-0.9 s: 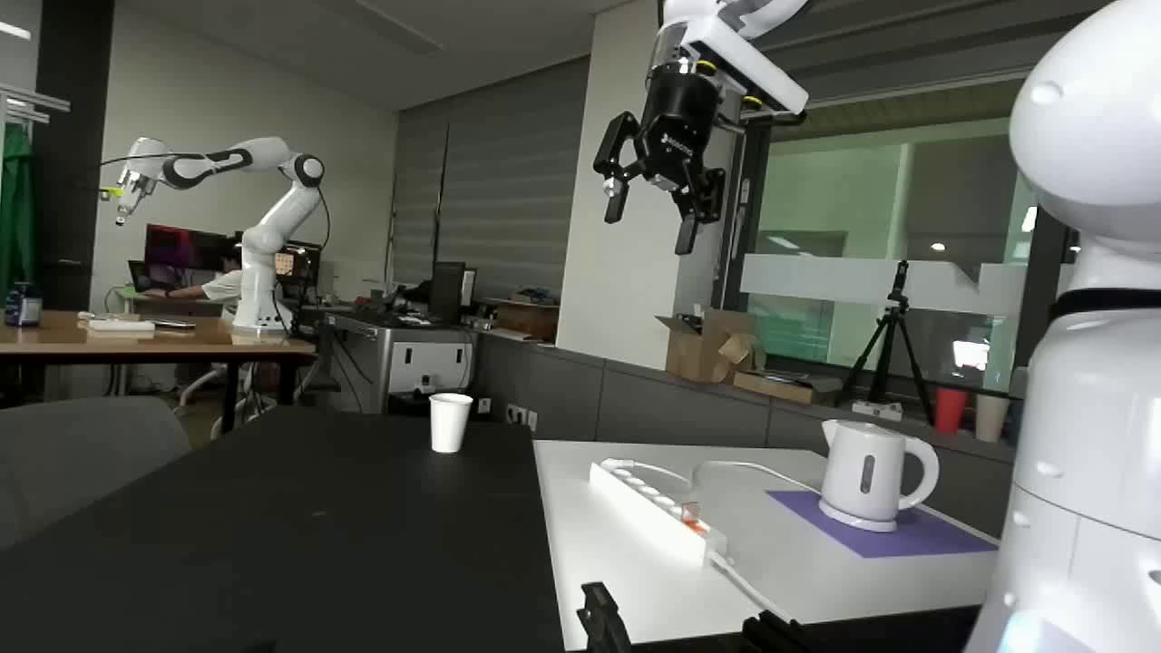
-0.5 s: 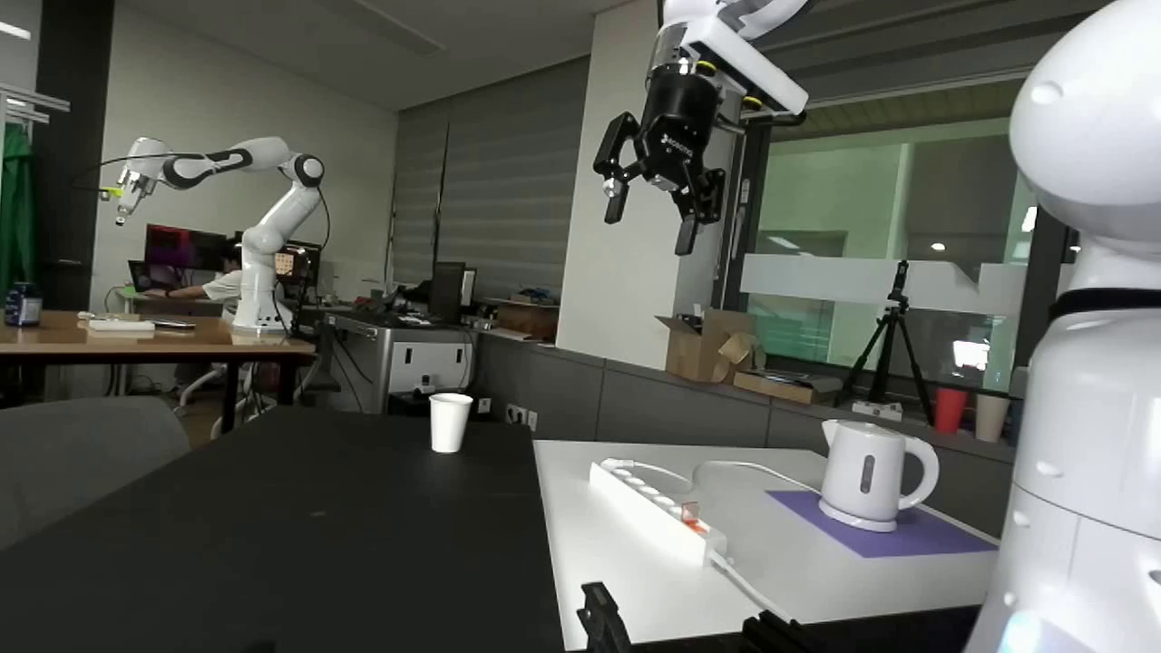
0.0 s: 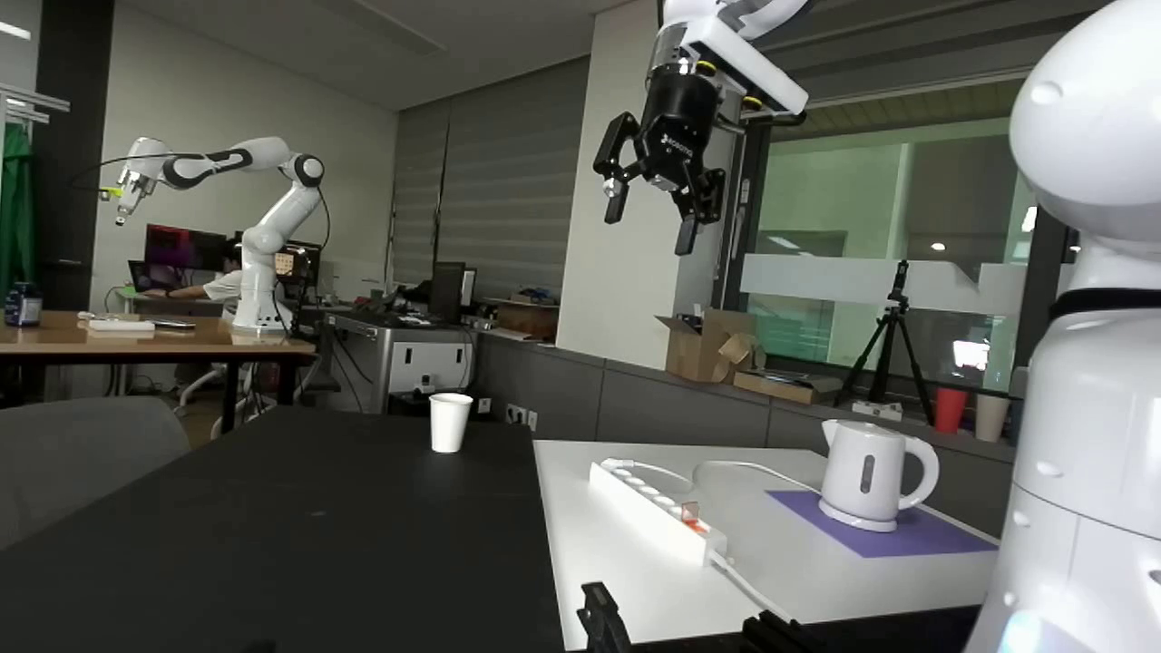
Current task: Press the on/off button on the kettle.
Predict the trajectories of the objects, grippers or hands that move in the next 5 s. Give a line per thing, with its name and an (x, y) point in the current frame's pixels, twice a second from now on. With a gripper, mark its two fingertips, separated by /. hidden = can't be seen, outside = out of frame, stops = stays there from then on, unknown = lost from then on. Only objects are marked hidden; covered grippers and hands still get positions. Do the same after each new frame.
gripper: (677, 252)/(613, 222) (721, 266)/(662, 250) (830, 316)/(772, 308) (933, 338)/(872, 330) (941, 336)/(879, 328) (941, 336)/(879, 328) (951, 333)/(890, 324) (961, 341)/(917, 335) (947, 356)/(933, 354) (966, 385)/(965, 385) (981, 410)/(980, 410)

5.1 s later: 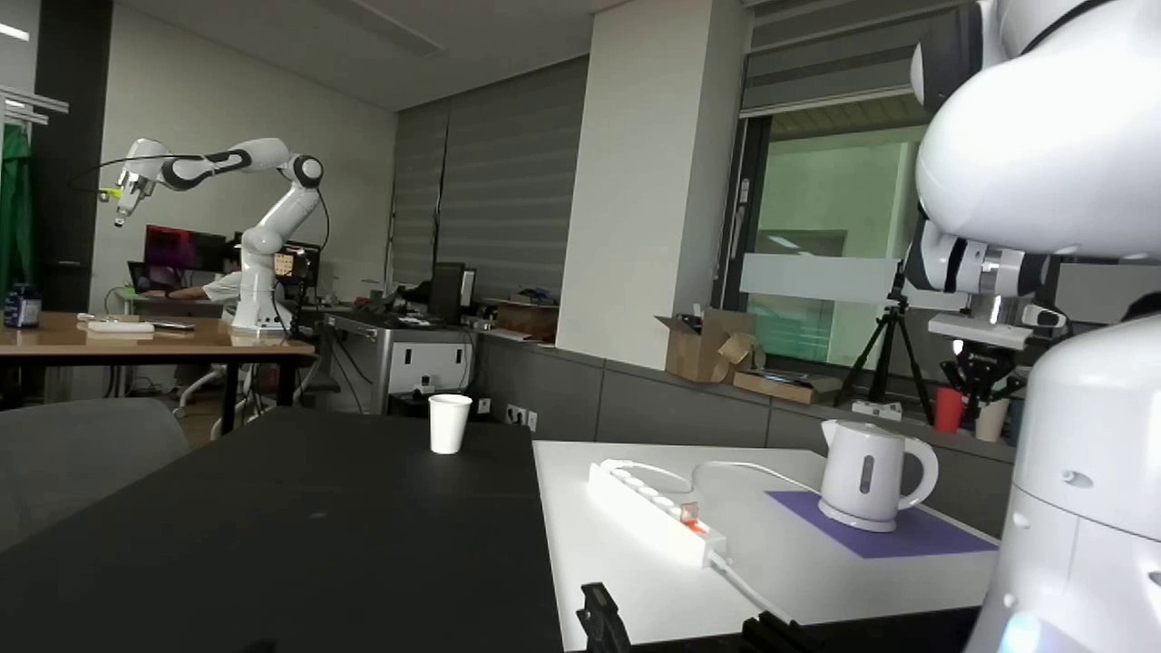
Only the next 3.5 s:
gripper: (976, 416)/(975, 416) (954, 433)/(953, 433) (940, 445)/(939, 445) (941, 447)/(940, 447) (939, 412)/(938, 412) (940, 379)/(913, 371) (945, 379)/(895, 368) (935, 382)/(884, 372)

